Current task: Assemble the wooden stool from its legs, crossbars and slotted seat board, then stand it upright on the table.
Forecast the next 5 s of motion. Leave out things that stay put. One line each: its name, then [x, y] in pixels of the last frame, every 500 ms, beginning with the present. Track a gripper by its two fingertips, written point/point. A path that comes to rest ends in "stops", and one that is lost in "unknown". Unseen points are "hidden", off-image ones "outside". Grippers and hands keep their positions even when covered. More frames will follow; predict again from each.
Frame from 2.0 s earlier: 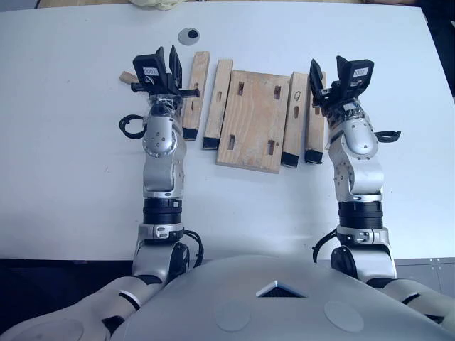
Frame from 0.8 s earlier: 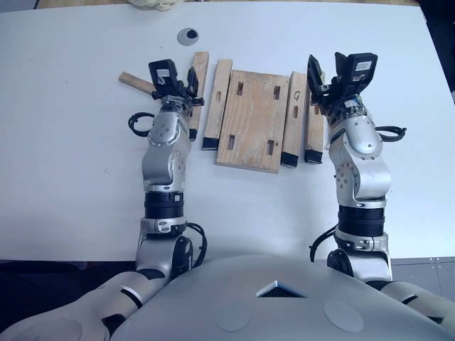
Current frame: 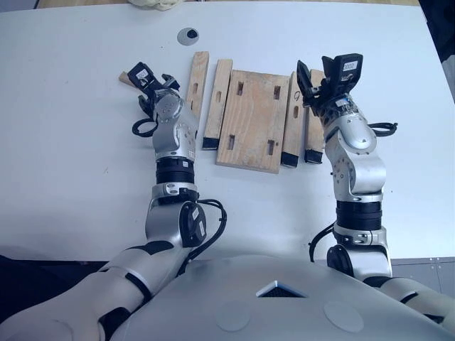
long wooden crossbar: [147, 87] [146, 89] [146, 78] [171, 5] [223, 14] [260, 35] [269, 48] [314, 41] [376, 41] [370, 75] [359, 81]
left gripper: [151, 80]/[166, 75] [146, 91]/[156, 80] [147, 81]/[157, 73] [162, 1]/[179, 4] [208, 17]/[225, 29] [239, 49]/[251, 63] [244, 57]/[255, 75] [236, 49]/[254, 75] [212, 36]/[235, 57] [193, 30]/[208, 39] [195, 31]/[206, 37]
right gripper: [299, 60]/[323, 57] [297, 61]/[321, 57] [300, 56]/[325, 51] [304, 34]/[327, 35] [284, 11]/[295, 24] [278, 4]/[289, 15] [284, 8]/[293, 13] [331, 10]/[340, 11] [399, 16]/[410, 16] [396, 44]/[405, 44] [382, 52]/[391, 53]

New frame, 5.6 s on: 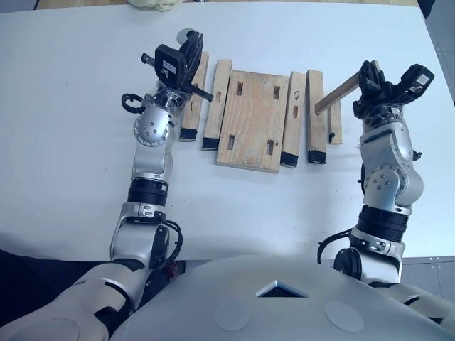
long wooden crossbar: [346, 88] [337, 99] [330, 92] [335, 93] [342, 96] [343, 66] [344, 22] [325, 21] [292, 14] [256, 6] [252, 20]
wooden leg with black tip: [316, 117] [317, 121] [317, 117] [320, 119] [324, 120] [326, 96] [315, 60] [276, 62] [252, 51] [230, 36] [200, 44]
wooden leg with black tip: [218, 104] [218, 107] [216, 107] [212, 106] [212, 106] [210, 106] stops
left gripper: [197, 31]/[203, 33] [201, 33]/[206, 36] [199, 38]/[203, 40] [193, 43]/[197, 44] [184, 49]/[189, 50] [186, 37]/[193, 38] [190, 14]/[200, 14] [186, 6]/[195, 3] [164, 3]/[179, 0] [138, 1]/[160, 0] [145, 0]/[166, 0]
right gripper: [366, 61]/[375, 63] [348, 79]/[359, 81] [334, 71]/[346, 71] [316, 119]/[337, 113] [322, 133]/[344, 124] [324, 117]/[345, 109] [326, 90]/[345, 77] [315, 104]/[326, 81] [308, 111]/[318, 88] [302, 116]/[313, 95] [351, 78]/[363, 68]

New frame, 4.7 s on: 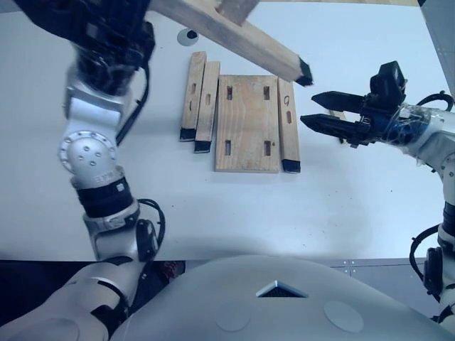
long wooden crossbar: [242, 2] [259, 32] [255, 80] [256, 103] [256, 111] [256, 119] [260, 126] [255, 120] [251, 114] stops
wooden leg with black tip: [222, 30] [186, 53] [196, 77] [205, 91] [205, 98] [205, 106] [210, 114] [206, 105] [202, 97] stops
wooden leg with black tip: [193, 96] [193, 96] [193, 96] [193, 96] [193, 96] [193, 96] [193, 96] [193, 96] [188, 95] [174, 92] [157, 91]
left gripper: [128, 0]/[153, 0] [156, 0]/[174, 0] [199, 20]/[209, 37] [223, 33]/[229, 57] [225, 50]/[229, 76] [217, 73]/[223, 101] [208, 96]/[216, 127] [184, 109]/[199, 126] [165, 115]/[183, 121] [157, 114]/[172, 118] [145, 114]/[157, 116]
right gripper: [300, 118]/[311, 98] [385, 51]/[398, 48] [406, 38]/[415, 39] [407, 38]/[413, 39] [400, 40]/[406, 41] [398, 41]/[405, 42] [397, 44]/[403, 45] [402, 45]/[408, 46] [404, 48]/[411, 48] [401, 54]/[406, 54] [399, 58]/[405, 59]

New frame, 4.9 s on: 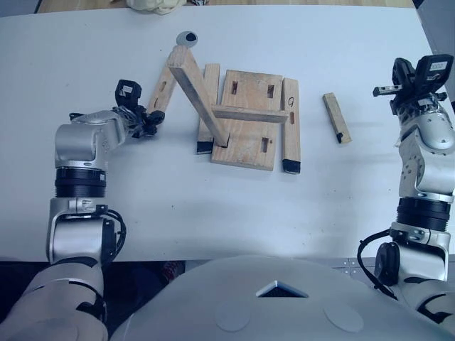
wooden leg with black tip: [163, 90] hidden hidden hidden hidden hidden [363, 36] [356, 53] [343, 71] [329, 88] [325, 94]
left gripper: [151, 114]/[163, 116] [168, 71]/[183, 73] [217, 0]/[235, 0] [235, 0]/[250, 0] [252, 0]/[266, 0] [198, 0]/[224, 0] [147, 0]/[176, 0] [139, 0]/[167, 0] [144, 0]/[171, 0] [151, 0]/[177, 0] [169, 0]/[190, 3]
right gripper: [397, 58]/[403, 59] outside outside outside outside outside [398, 0]/[409, 0] [381, 18]/[392, 18] [365, 37]/[376, 39] [351, 57]/[361, 59] [344, 69]/[358, 65]

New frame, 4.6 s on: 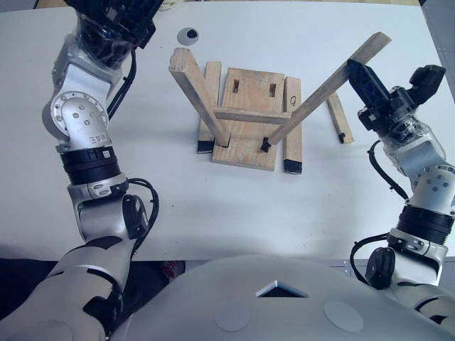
long wooden crossbar: [252, 115] [252, 116] [253, 117] [249, 113] [243, 107] [237, 102] stops
wooden leg with black tip: [201, 98] [202, 100] [202, 102] [199, 101] [194, 99] [189, 97] stops
wooden leg with black tip: [326, 92] [325, 94] [324, 97] [321, 97] [317, 96] [313, 94] [309, 91] [306, 88] [302, 85] stops
wooden leg with black tip: [209, 107] [209, 108] [209, 109] [205, 109] [200, 109] [195, 109] stops
slotted wooden seat board: [250, 118] [250, 118] [250, 119] [245, 115] [239, 111] [233, 107] stops
left gripper: [153, 0]/[178, 0] [173, 0]/[193, 4] [194, 0]/[209, 8] [198, 13]/[210, 25] [199, 30]/[207, 46] [200, 46]/[204, 67] [199, 44]/[203, 64] [198, 41]/[202, 62] stops
right gripper: [348, 60]/[358, 63] [343, 71]/[358, 66] [338, 82]/[359, 70] [333, 86]/[355, 74] [327, 90]/[349, 79] [322, 93]/[343, 83] [318, 91]/[339, 72] [314, 90]/[335, 60] [309, 88]/[331, 48] [309, 86]/[328, 46] [309, 86]/[326, 45]

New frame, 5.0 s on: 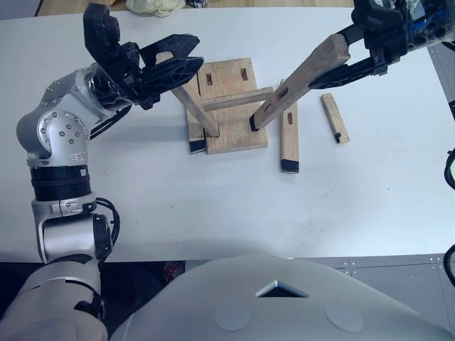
long wooden crossbar: [237, 99] [239, 100] [238, 100] [238, 101] [235, 100] [235, 97] [229, 90] [225, 77] [230, 77] [234, 75] [235, 77]
wooden leg with black tip: [188, 95] [190, 95] [190, 95] [190, 95] [188, 92] [186, 85] [179, 76] [177, 68] [184, 68] [188, 69] [189, 72]
wooden leg with black tip: [300, 82] [295, 77] [291, 81] [287, 85] [285, 84] [285, 83] [279, 77] [273, 60] [279, 56] [282, 55] [283, 55]
wooden leg with black tip: [193, 109] [195, 109] [194, 109] [194, 109] [193, 109] [195, 106] [191, 106] [185, 105] stops
slotted wooden seat board: [231, 106] [233, 108] [233, 108] [232, 109] [232, 108] [234, 104] [230, 99] [223, 90] [227, 90] stops
left gripper: [200, 39]/[204, 60] [200, 36]/[205, 55] [201, 36]/[205, 54] [202, 35]/[206, 53] [206, 33]/[210, 54] [212, 50]/[218, 70] [203, 38]/[210, 55] [197, 29]/[206, 42] [205, 29]/[215, 43] [209, 30]/[220, 44] [207, 44]/[220, 61]
right gripper: [309, 86]/[326, 45] [303, 77]/[317, 39] [298, 84]/[305, 47] [294, 90]/[294, 55] [283, 103]/[278, 69] [273, 77]/[269, 44] outside [277, 0]/[288, 0] [232, 74]/[234, 70] [248, 36]/[251, 31] outside

